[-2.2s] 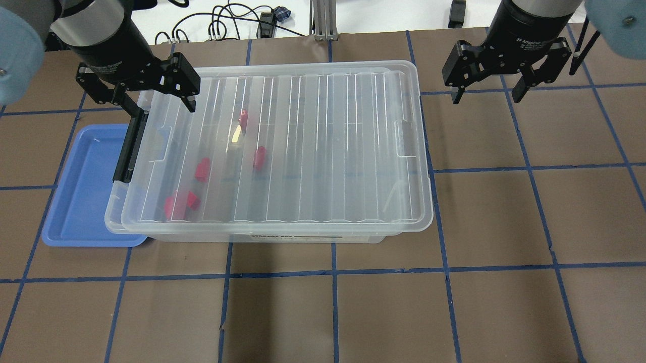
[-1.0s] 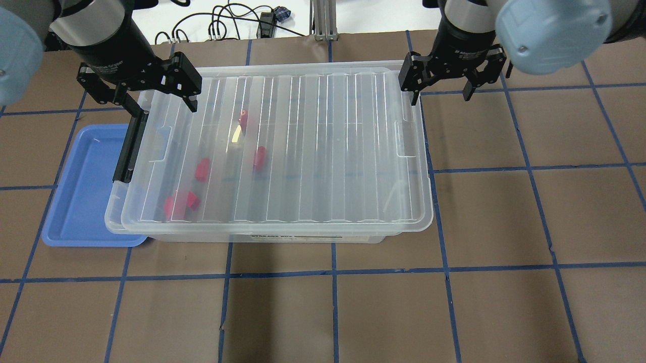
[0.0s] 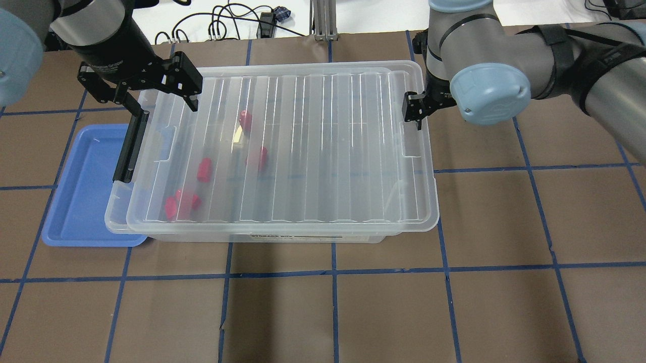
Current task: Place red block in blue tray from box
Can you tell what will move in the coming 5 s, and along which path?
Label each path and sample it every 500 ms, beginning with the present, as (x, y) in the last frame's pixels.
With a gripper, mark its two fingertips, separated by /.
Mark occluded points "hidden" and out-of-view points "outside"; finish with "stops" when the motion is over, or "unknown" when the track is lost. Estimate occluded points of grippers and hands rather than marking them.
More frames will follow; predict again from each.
clear plastic box lid: (286, 147) (314, 144) (352, 143) (375, 142) stops
robot's left gripper: (142, 112)/(194, 107) (141, 112)/(194, 108) (137, 111)/(190, 111) (144, 120)/(194, 119) (163, 126)/(207, 126) (163, 136)/(203, 137) (172, 141)/(209, 144) (174, 149)/(210, 151) (180, 163)/(213, 164) (184, 168)/(216, 170) (189, 170)/(217, 171)
robot's right gripper: (421, 124)/(464, 117) (446, 121)/(490, 112) (485, 115)/(530, 106) (508, 113)/(555, 105) (487, 107)/(535, 105) (447, 89)/(501, 94) (439, 87)/(495, 90) stops

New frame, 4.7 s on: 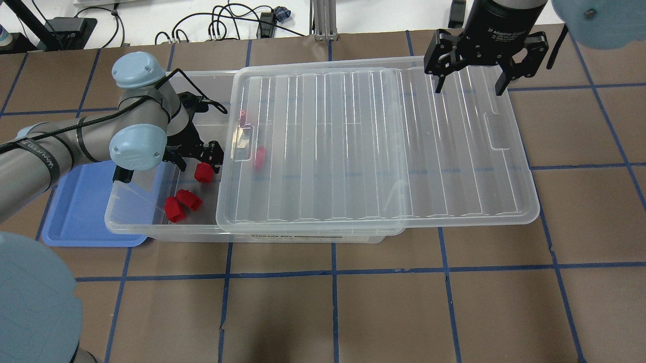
red block: (204, 170) (204, 170) (203, 171) (202, 165) (191, 145) (152, 126) (130, 138) (113, 159) (97, 179) stops
robot's left gripper: (186, 168)/(217, 170) (191, 170)/(216, 172) (193, 173)/(216, 174) (198, 171)/(210, 172) (187, 146)/(200, 147) (152, 125)/(168, 126) (84, 132)/(98, 134) (77, 157)/(90, 158) (83, 170)/(98, 170) (53, 130)/(88, 133) (78, 89)/(117, 93)
robot's right gripper: (440, 88)/(495, 91) (440, 88)/(495, 91) (443, 87)/(498, 90) (444, 87)/(499, 90) (444, 86)/(499, 90) (449, 85)/(504, 89) (504, 76)/(559, 80) (560, 97)/(611, 100) (536, 125)/(581, 126) (513, 129)/(555, 130) (512, 127)/(554, 126)

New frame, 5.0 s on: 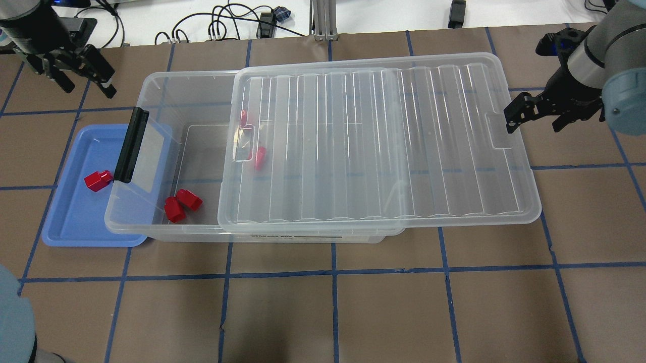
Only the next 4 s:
clear plastic box lid: (378, 142) (379, 142) (379, 142) (375, 142) (339, 144) (306, 145) (282, 146) stops
robot's left gripper: (74, 90)/(113, 95) (135, 79)/(183, 81) (175, 84)/(228, 85) (127, 89)/(181, 89) (129, 106)/(181, 106) (122, 100)/(175, 101) (118, 91)/(171, 93) (128, 91)/(181, 92) (126, 97)/(179, 97)
robot's right gripper: (511, 128)/(554, 127) (519, 118)/(562, 118) (529, 127)/(572, 125) (518, 125)/(560, 125) (486, 126)/(528, 128) (446, 125)/(488, 128) (428, 124)/(470, 128) (434, 113)/(481, 114) (439, 93)/(494, 93)

